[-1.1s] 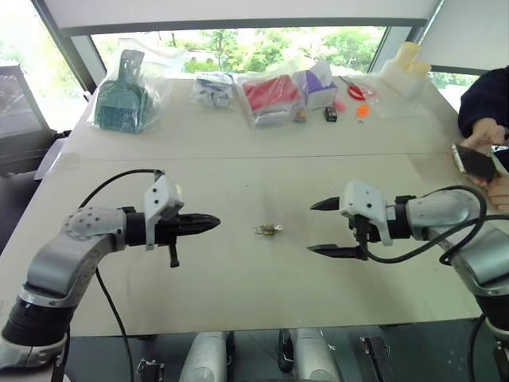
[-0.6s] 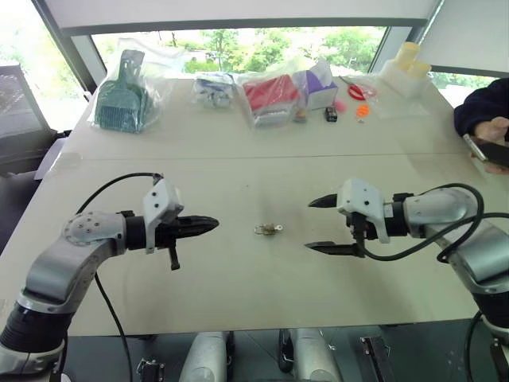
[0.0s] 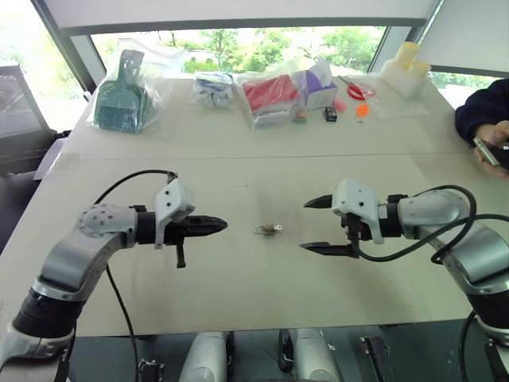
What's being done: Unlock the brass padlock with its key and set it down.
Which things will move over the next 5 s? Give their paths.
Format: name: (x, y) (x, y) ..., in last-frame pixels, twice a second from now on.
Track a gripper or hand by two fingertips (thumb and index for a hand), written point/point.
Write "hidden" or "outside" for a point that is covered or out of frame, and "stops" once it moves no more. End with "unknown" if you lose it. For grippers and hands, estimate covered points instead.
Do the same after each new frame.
brass padlock: (266, 230) (269, 229) (270, 229) (257, 215) (241, 193) (247, 183) (248, 182) (247, 187) (243, 187) stops
small silver key: (278, 228) (282, 228) (282, 228) (270, 214) (255, 193) (261, 182) (262, 182) (260, 188) (257, 188) hidden hidden
smartphone: (495, 155) (496, 152) (496, 147) (492, 144) (488, 140) stops
left gripper: (227, 224)/(227, 225) (257, 212)/(260, 240) (271, 217)/(272, 241) (262, 207)/(263, 222) (246, 187)/(247, 200) (252, 176)/(253, 189) (254, 175)/(254, 189) (253, 181)/(252, 194) (249, 180)/(249, 193) stops
right gripper: (304, 206)/(300, 245) (308, 207)/(302, 246) (313, 212)/(304, 252) (303, 196)/(293, 236) (284, 170)/(275, 209) (261, 158)/(257, 191) (258, 178)/(258, 183) (258, 181)/(258, 192) (255, 174)/(256, 194) (250, 175)/(253, 189) (247, 174)/(251, 186)
hand on the left: (507, 127)/(476, 151) (507, 139)/(482, 152) (505, 139)/(482, 149) (502, 132)/(478, 145) (499, 124)/(473, 141) (499, 126)/(471, 140) (498, 125)/(471, 140) (497, 124)/(471, 139) (495, 123)/(469, 139) (497, 124)/(471, 139) (499, 125)/(472, 139)

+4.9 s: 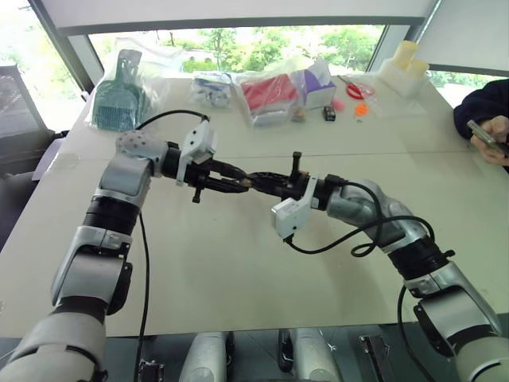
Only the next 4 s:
brass padlock: (243, 182) (245, 184) (245, 183) (244, 182) (244, 182) (243, 181) (246, 181) (256, 194) (266, 205)
small silver key: hidden (258, 184) (258, 185) hidden hidden hidden hidden hidden (278, 210)
left gripper: (248, 177)/(248, 189) (250, 178)/(250, 191) (250, 178)/(250, 190) (248, 176)/(248, 187) (242, 176)/(242, 181) (240, 179)/(240, 182) (239, 179)/(239, 182) (230, 192)/(230, 194) (223, 203)/(223, 205)
right gripper: (247, 176)/(251, 185) (245, 172)/(251, 189) (245, 175)/(250, 189) (248, 177)/(251, 187) (247, 177)/(251, 186) (246, 177)/(250, 185) (247, 177)/(252, 188) (256, 181)/(261, 203) (272, 188)/(276, 219)
hand on the left: (499, 124)/(472, 139) (500, 126)/(472, 139) (500, 125)/(472, 140) (501, 125)/(471, 140) (499, 123)/(469, 139) (500, 123)/(467, 140) (501, 125)/(466, 140) (497, 126)/(462, 141) (496, 128)/(460, 142)

